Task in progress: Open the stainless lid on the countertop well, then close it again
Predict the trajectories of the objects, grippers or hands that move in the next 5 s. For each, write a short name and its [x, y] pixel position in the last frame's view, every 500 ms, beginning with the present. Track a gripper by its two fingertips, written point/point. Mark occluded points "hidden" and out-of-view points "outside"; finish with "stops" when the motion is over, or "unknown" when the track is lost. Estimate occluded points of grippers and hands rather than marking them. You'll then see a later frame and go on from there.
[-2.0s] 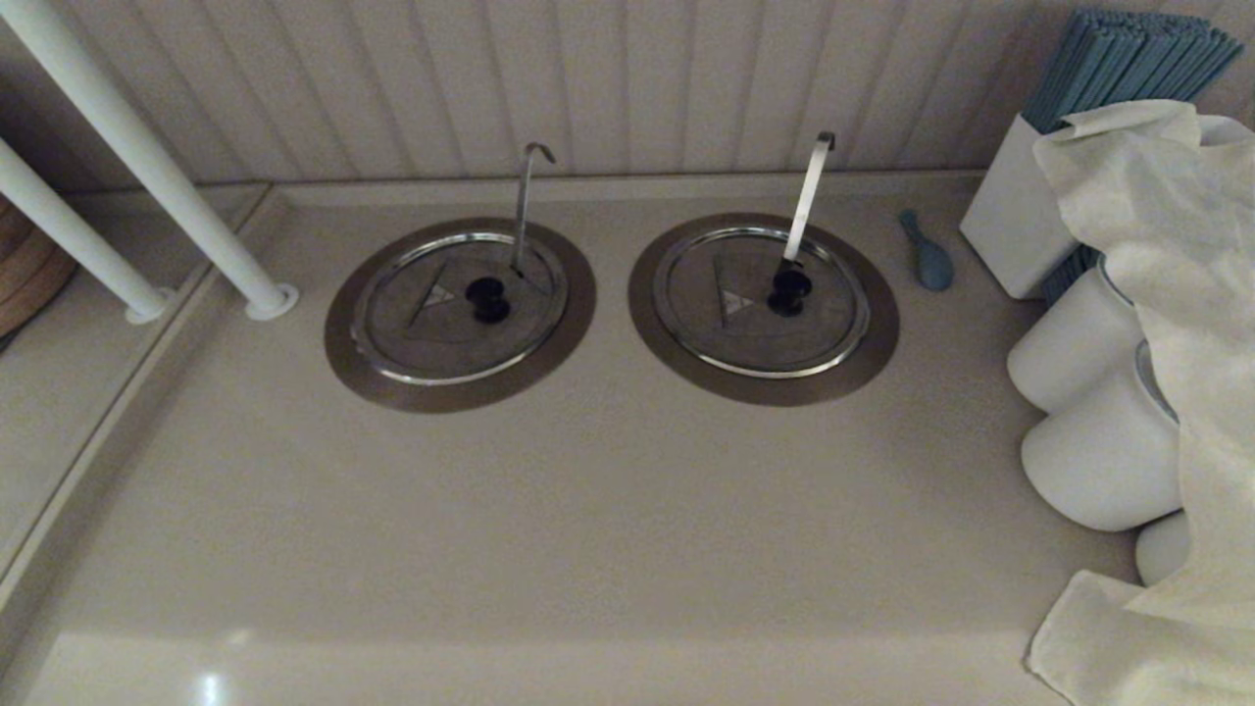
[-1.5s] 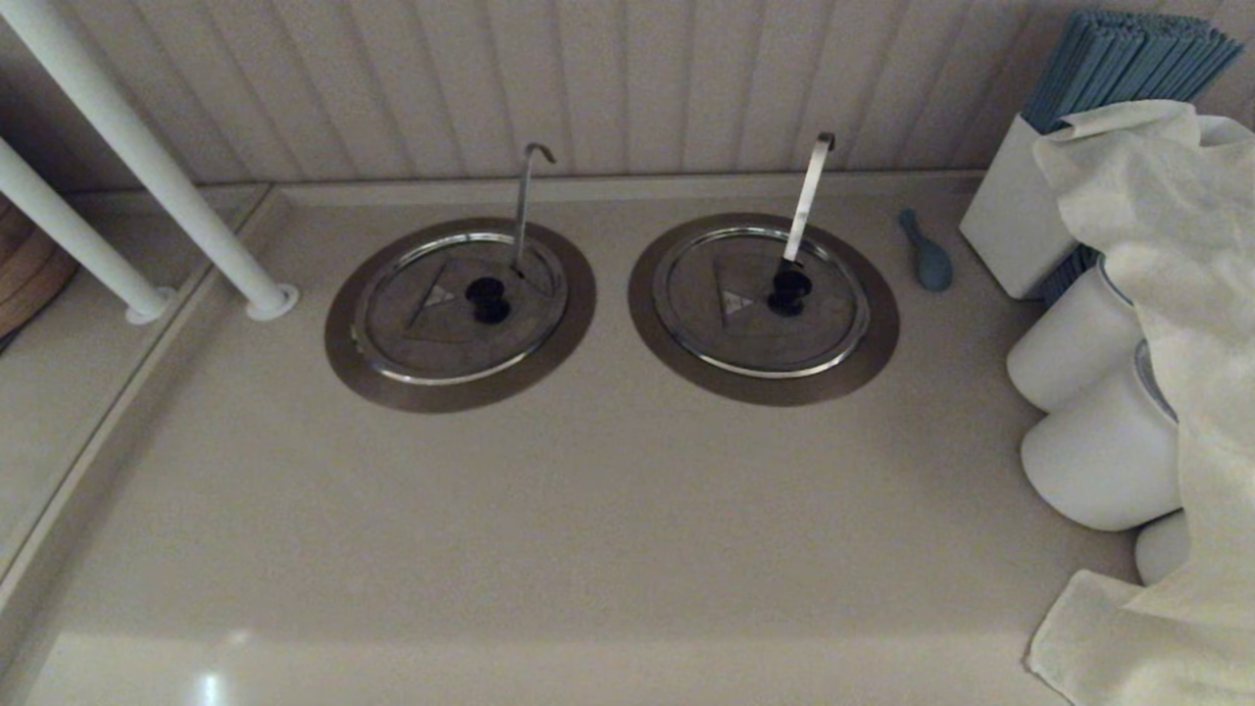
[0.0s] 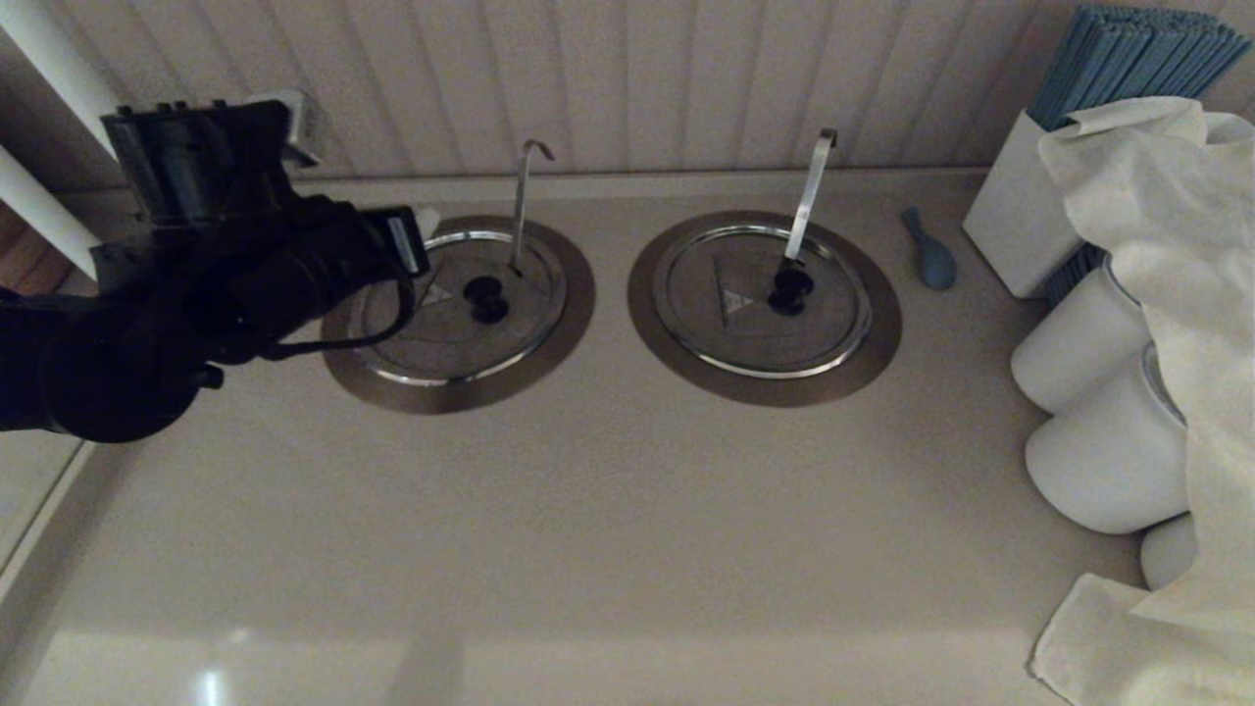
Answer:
stainless hinged lid with black knob: [469, 298] [469, 298] [469, 298] [469, 298] [469, 298] [468, 298] [467, 298] [465, 296] [460, 292] [453, 288] [443, 281]
robot's left gripper: [376, 224]/[429, 219] [418, 248]/[496, 236] [433, 278]/[516, 266] [433, 296]/[516, 284] [428, 297]/[513, 286] [426, 299]/[510, 288] [415, 297]/[500, 285] [410, 292]/[494, 280] [406, 286]/[491, 271] [393, 273]/[481, 256] [373, 260]/[462, 240]

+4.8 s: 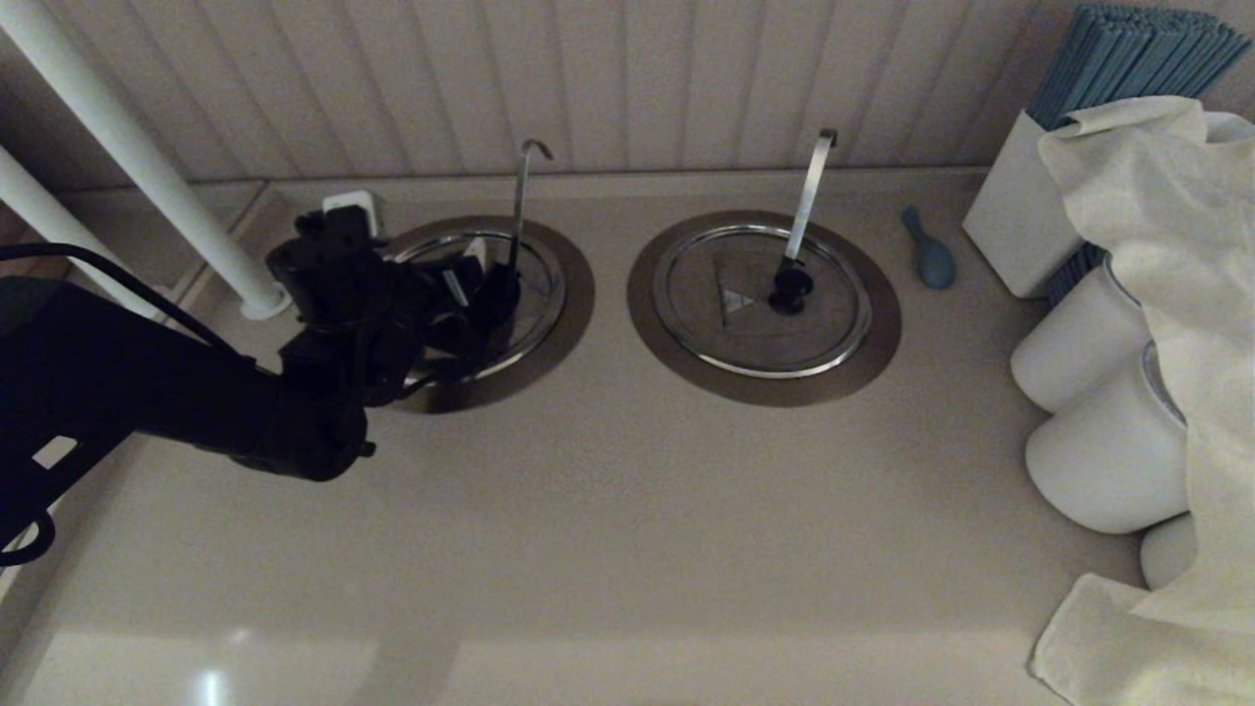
stainless hinged lid with black knob: [449, 284] [434, 277] [422, 273] [430, 277] [469, 298] stops
robot's left gripper: [382, 265]/[471, 246] [358, 252]/[447, 231] [331, 243]/[420, 217] [309, 243]/[399, 215] [295, 237]/[383, 206] [391, 271]/[475, 249] [423, 290]/[506, 273] [431, 308]/[514, 295] [427, 311]/[510, 301] [418, 308]/[503, 299] [408, 302]/[494, 294]

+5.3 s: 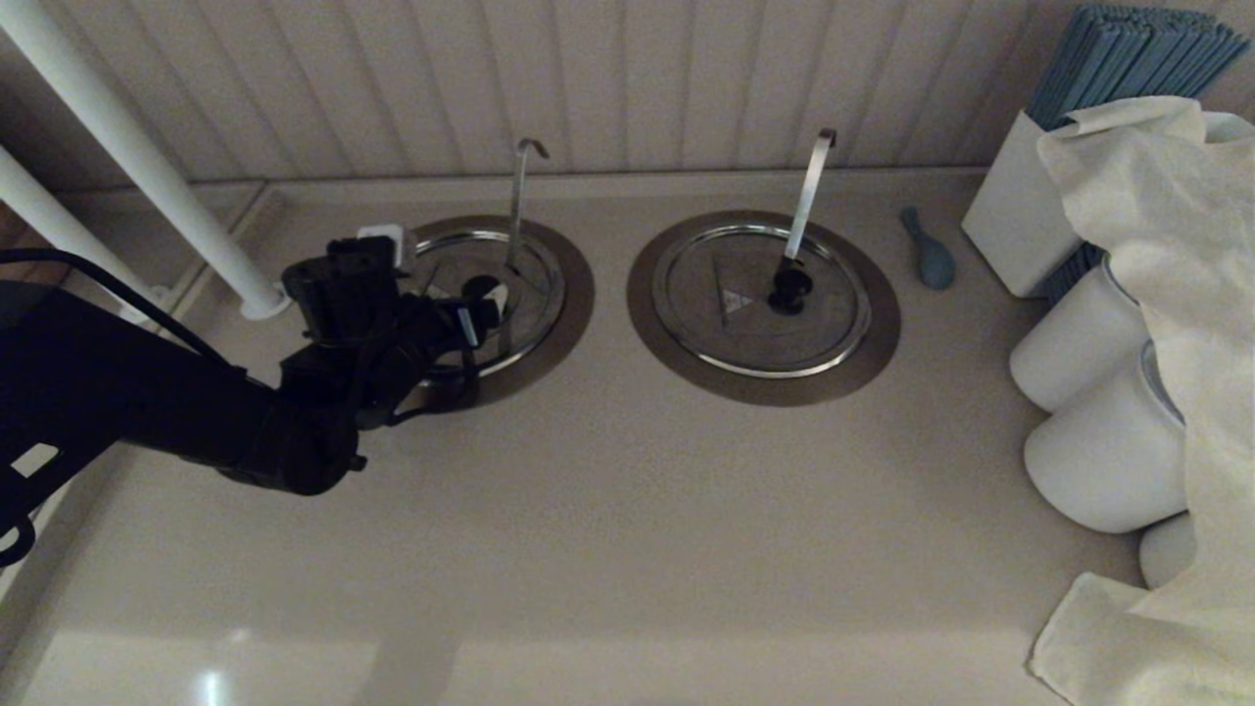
stainless hinged lid with black knob: [465, 296] [453, 288] [446, 283] [436, 277] [423, 273] [420, 272] [419, 271] [417, 270] [410, 268] stops
robot's left gripper: [405, 301]/[491, 292] [391, 272]/[480, 259] [381, 266]/[470, 252] [363, 256]/[454, 241] [345, 241]/[438, 224] [338, 243]/[430, 226] [320, 241]/[413, 223] [304, 238]/[398, 219] [281, 234]/[376, 214] [241, 205]/[342, 182] [210, 159]/[318, 129]

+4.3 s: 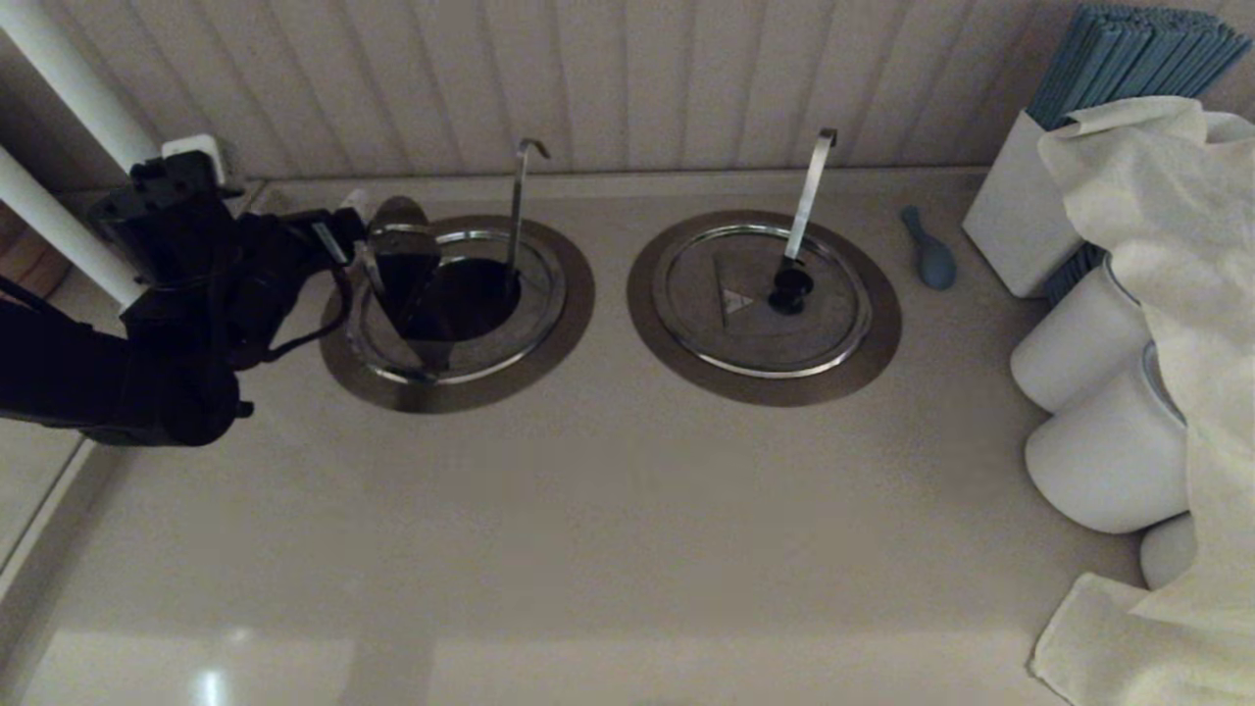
stainless hinged lid with black knob: [402, 267] [402, 267] [402, 267] [402, 267] [402, 267] [375, 281] stops
robot's left gripper: [255, 220]/[354, 199] [200, 171]/[309, 144] [328, 179]/[417, 133] [409, 220]/[494, 182] [394, 242]/[480, 215] [350, 220]/[440, 192] [375, 222]/[466, 193] [411, 207]/[498, 185] [456, 204]/[536, 188] [479, 230]/[553, 216] [485, 232]/[540, 219]

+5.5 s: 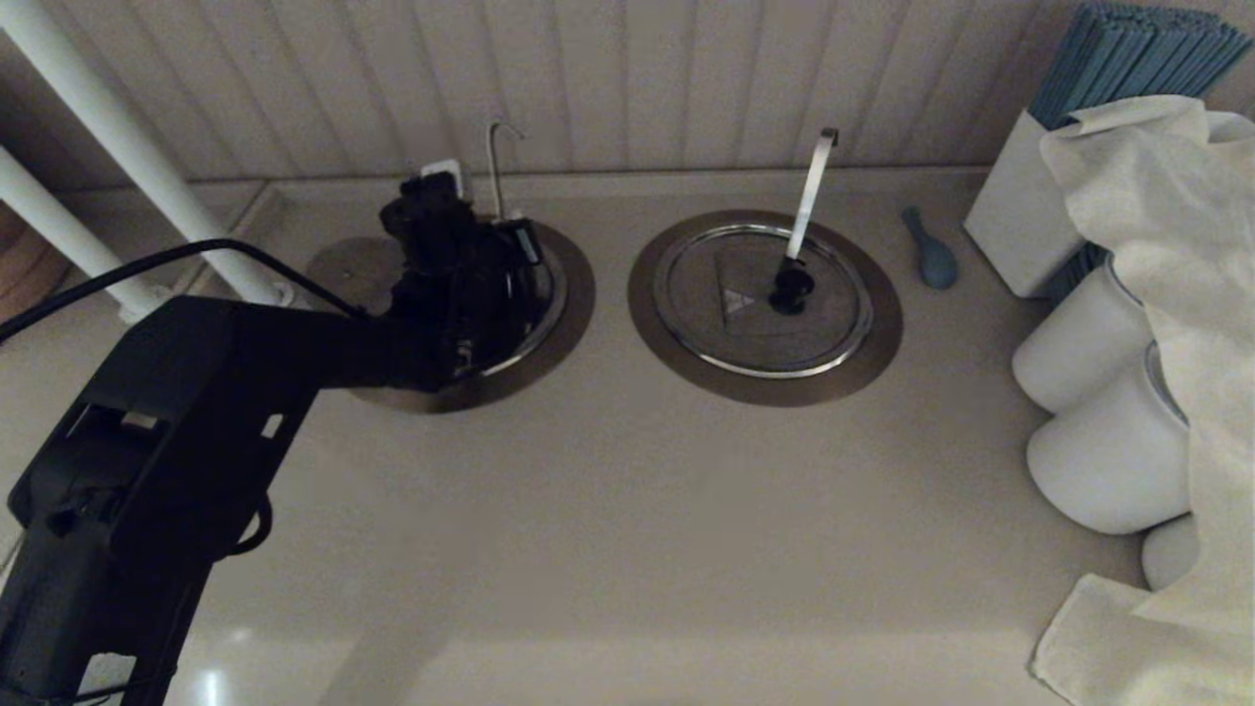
steel ladle with hooked handle: [500, 218] [488, 205] [449, 184] [434, 196] [418, 207] [426, 221] [445, 224] [447, 219] [431, 229] [444, 239] [481, 238]
robot's left gripper: [511, 221]/[517, 219] [503, 202]/[508, 201] [463, 168]/[468, 167] [454, 171]/[459, 171] [432, 183]/[438, 184] [449, 238]/[454, 239] [471, 226]/[476, 226] [462, 206]/[467, 206] [438, 219]/[443, 219] [450, 234]/[455, 234] [504, 234]/[509, 234]

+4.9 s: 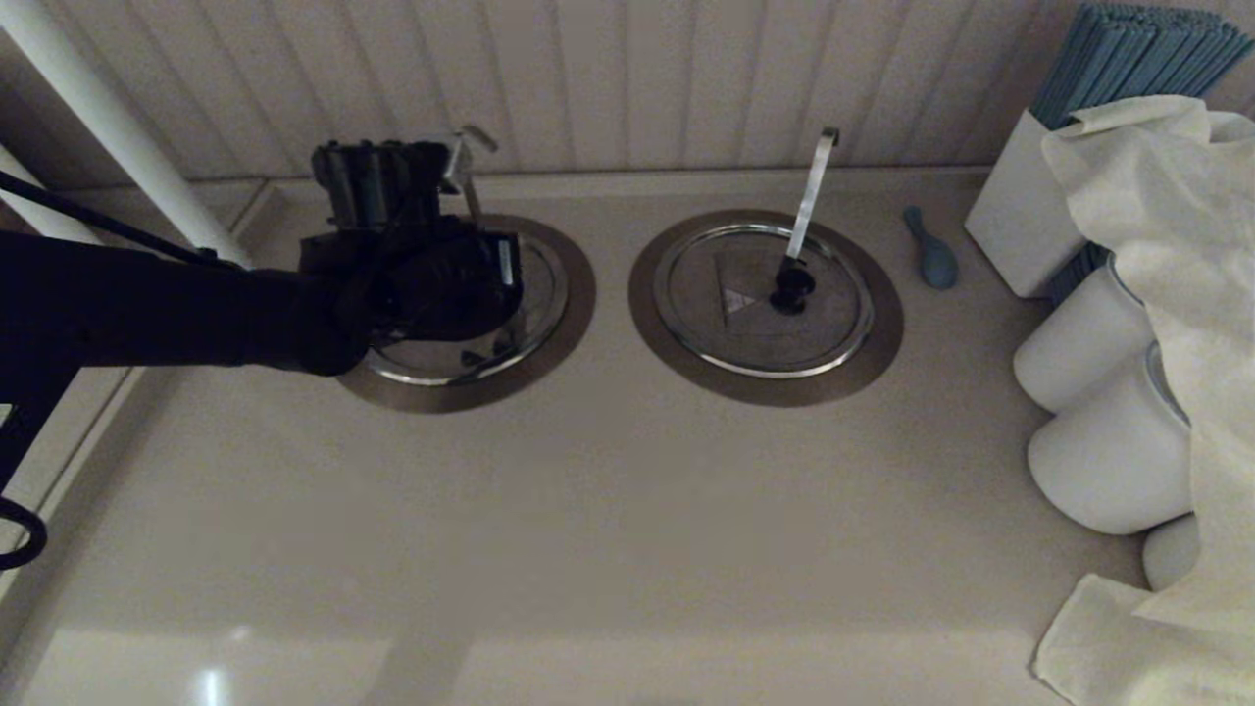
steel ladle with hooked handle: [480, 239] [483, 227] [431, 222] [426, 236] [428, 245] [440, 249] [479, 245] [482, 239] [490, 236] stops
robot's left gripper: [500, 238]/[506, 239] [496, 217]/[501, 217] [439, 212]/[444, 212] [435, 229]/[440, 229] [439, 251]/[444, 251] [446, 270]/[451, 271] [494, 256]/[499, 257] [487, 244]/[492, 244] [488, 245]/[493, 245] [475, 243]/[501, 244] [455, 230]/[519, 230]

